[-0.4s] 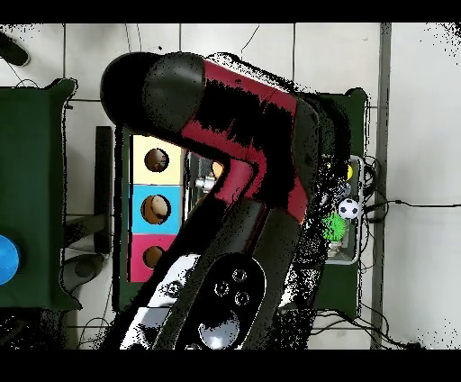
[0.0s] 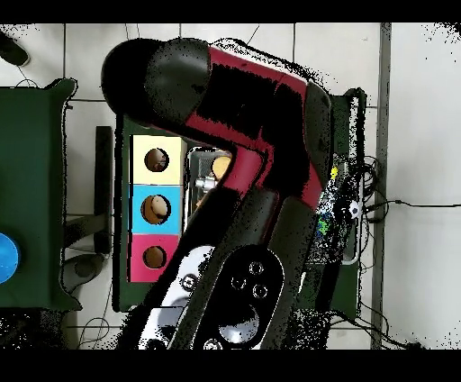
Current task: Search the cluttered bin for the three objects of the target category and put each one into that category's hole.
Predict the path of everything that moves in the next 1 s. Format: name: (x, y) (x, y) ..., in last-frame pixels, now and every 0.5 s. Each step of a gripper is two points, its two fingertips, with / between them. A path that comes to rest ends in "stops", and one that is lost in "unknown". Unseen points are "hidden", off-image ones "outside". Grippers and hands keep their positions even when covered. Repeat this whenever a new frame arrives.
gripper: (230, 108)/(230, 109) (220, 92)/(220, 92) (194, 65)/(194, 66)

